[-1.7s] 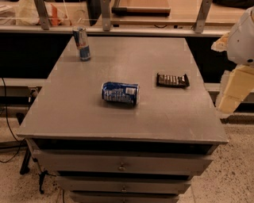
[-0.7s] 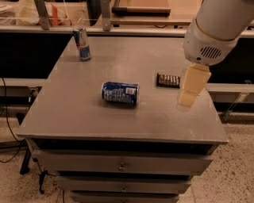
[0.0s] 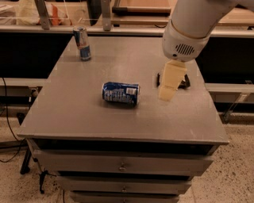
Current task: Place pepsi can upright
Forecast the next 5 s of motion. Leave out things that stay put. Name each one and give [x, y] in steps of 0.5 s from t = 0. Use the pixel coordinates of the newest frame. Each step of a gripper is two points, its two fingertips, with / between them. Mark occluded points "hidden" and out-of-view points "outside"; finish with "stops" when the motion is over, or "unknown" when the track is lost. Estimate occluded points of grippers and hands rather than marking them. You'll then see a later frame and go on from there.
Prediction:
blue pepsi can: [120, 94] [120, 94] [120, 94] [120, 94] [120, 94] [120, 94] [120, 94] [120, 94] [120, 94] [119, 95] [120, 88]
robot gripper with yellow fingers: [164, 103]/[167, 48] [142, 103]/[146, 51] [121, 103]/[126, 55] [106, 103]/[112, 57] [103, 105]/[111, 60] [105, 108]/[112, 63] [108, 111]/[114, 67] [111, 110]/[115, 74] [112, 108]/[115, 82] [112, 107]/[115, 86] [112, 101]/[115, 80]

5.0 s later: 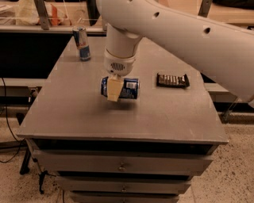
blue pepsi can: [120, 88] [120, 74] [116, 67] [110, 63] [102, 59] [99, 61] [98, 67] [98, 73] [98, 76] [99, 79] [99, 80]
robot gripper with yellow fingers: [112, 101]/[115, 80] [111, 87]/[114, 67] [105, 78]/[109, 59] [97, 71]/[102, 54] [88, 65]/[94, 48] [85, 66]/[91, 50] [85, 71]/[91, 55] [86, 77]/[91, 61] [86, 81]/[92, 65] [87, 84]/[92, 68] [87, 84]/[93, 68]

